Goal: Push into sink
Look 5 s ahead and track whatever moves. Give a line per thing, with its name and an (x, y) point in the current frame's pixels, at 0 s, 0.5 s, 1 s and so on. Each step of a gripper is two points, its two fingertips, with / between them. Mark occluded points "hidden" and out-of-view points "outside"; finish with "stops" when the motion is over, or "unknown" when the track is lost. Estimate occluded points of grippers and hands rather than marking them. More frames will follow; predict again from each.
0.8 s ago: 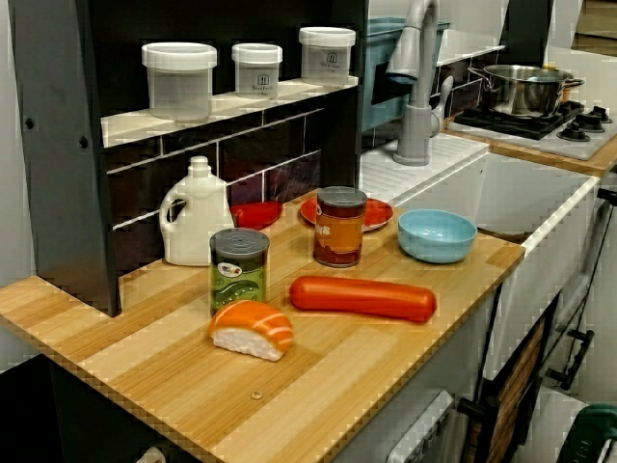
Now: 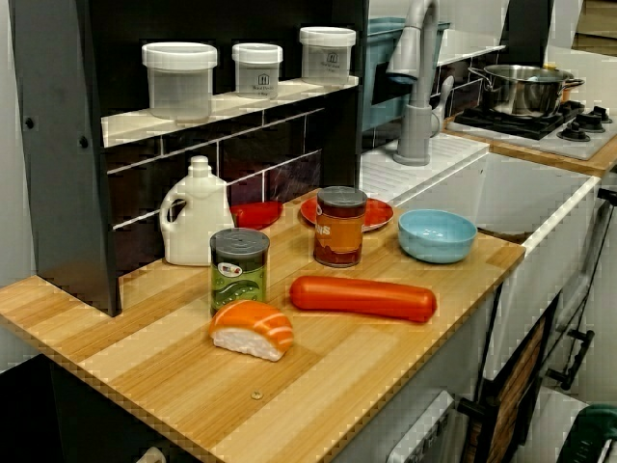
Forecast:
black robot gripper: outside outside (422, 177)/(438, 175) (421, 191)/(435, 186) (418, 213)/(431, 205) (416, 232)/(427, 222) (411, 240)/(422, 230) (402, 250)/(414, 239) (387, 262)/(400, 249) (383, 267)/(397, 254) (379, 272)/(394, 259)

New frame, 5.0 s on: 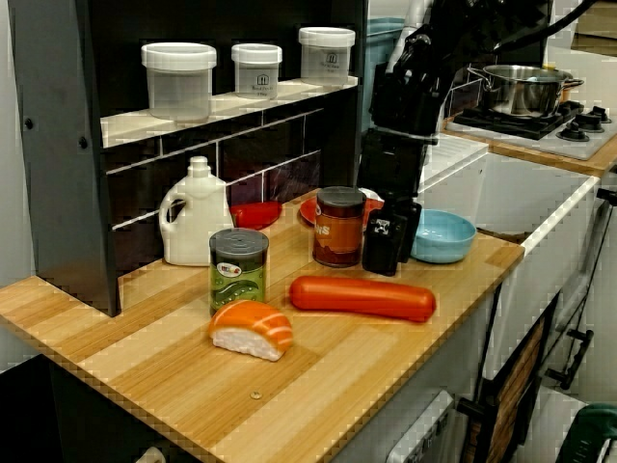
light blue bowl: (437, 235) (454, 227) hidden hidden hidden hidden hidden hidden hidden hidden hidden
black robot gripper: (379, 272)/(394, 259) (404, 270)/(415, 257) (421, 264)/(431, 251) (436, 257)/(446, 245) (451, 250)/(462, 238) (457, 247)/(468, 235) stops

